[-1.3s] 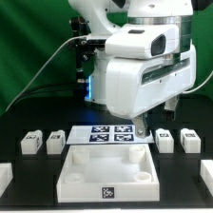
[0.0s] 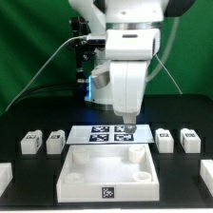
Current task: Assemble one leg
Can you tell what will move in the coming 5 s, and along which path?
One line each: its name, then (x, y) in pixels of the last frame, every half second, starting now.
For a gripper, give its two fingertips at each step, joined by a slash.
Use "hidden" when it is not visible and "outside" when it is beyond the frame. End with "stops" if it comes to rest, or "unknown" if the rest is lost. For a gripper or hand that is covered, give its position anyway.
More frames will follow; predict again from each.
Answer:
white square tabletop: (109, 173) (109, 173) (109, 173) (109, 173) (110, 174) (111, 176) (112, 177) (138, 181) (159, 187) (165, 190) (165, 190)
robot gripper: (130, 133)/(130, 117) (122, 144)/(122, 126) (115, 156)/(114, 135) (107, 167)/(106, 144) (107, 158)/(106, 151) (106, 156)/(106, 152) (107, 156)/(107, 153) (131, 160)/(131, 156) (150, 165)/(150, 162) (154, 168)/(153, 165) (153, 179)/(150, 158)

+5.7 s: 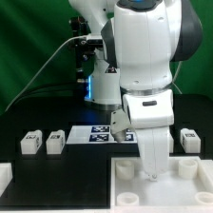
white table leg: (190, 141) (190, 141) (190, 141) (190, 141) (190, 141) (190, 141) (190, 141) (192, 140) (195, 140) stops
robot gripper: (153, 181)/(150, 156) (156, 173)/(153, 149) (173, 149)/(195, 131) (175, 150)/(208, 138) (177, 142)/(211, 133) (184, 133)/(211, 128) (185, 133)/(211, 130) (186, 136)/(210, 134) (188, 139)/(206, 138) (188, 141)/(204, 140) (188, 141)/(204, 140)

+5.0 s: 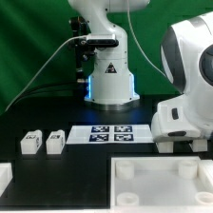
white table leg: (196, 139) (195, 128) (197, 125) (199, 123) (211, 126) (196, 149) (190, 154) (204, 158) (206, 164) (207, 170) (208, 173)
robot gripper: (188, 141)/(204, 140) (188, 129)/(204, 127) (188, 122)/(207, 119) (188, 115)/(210, 111) (198, 111)/(211, 106) (180, 135)/(209, 131) (174, 139)/(204, 134) (188, 144)/(211, 139) (190, 150)/(211, 145) (192, 157)/(211, 152) (192, 159)/(211, 155)

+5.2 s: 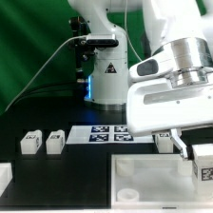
white table leg: (207, 173) (208, 172) (206, 173) (204, 173) (204, 173) (204, 173) (204, 173) (202, 173) (201, 174) (203, 175) (203, 175)
robot gripper: (191, 159)/(211, 155) (192, 157)/(211, 155) (185, 160)/(211, 157) (178, 162)/(211, 158) (178, 161)/(211, 156) (178, 164)/(211, 156) (179, 167)/(211, 160) (183, 165)/(211, 162) (188, 161)/(211, 167) (192, 158)/(211, 171) (191, 157)/(211, 173)

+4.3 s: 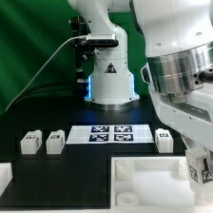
robot gripper: (193, 158)/(210, 170) (192, 157)/(211, 172) (190, 156)/(211, 174) (182, 164)/(211, 168) (181, 167)/(211, 166) (190, 163)/(211, 170) (193, 158)/(207, 177) (193, 155)/(211, 180) (186, 164)/(211, 171) (187, 166)/(211, 167) (195, 162)/(211, 169)

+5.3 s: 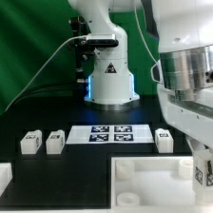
robot gripper: (200, 159)/(211, 171) (195, 162)/(211, 172) (189, 164)/(211, 173) (185, 166)/(211, 167) (198, 168)/(211, 170) (199, 164)/(208, 174) (197, 161)/(207, 179) (185, 162)/(211, 173) (173, 171)/(211, 168) (189, 173)/(211, 171) (192, 168)/(211, 175)

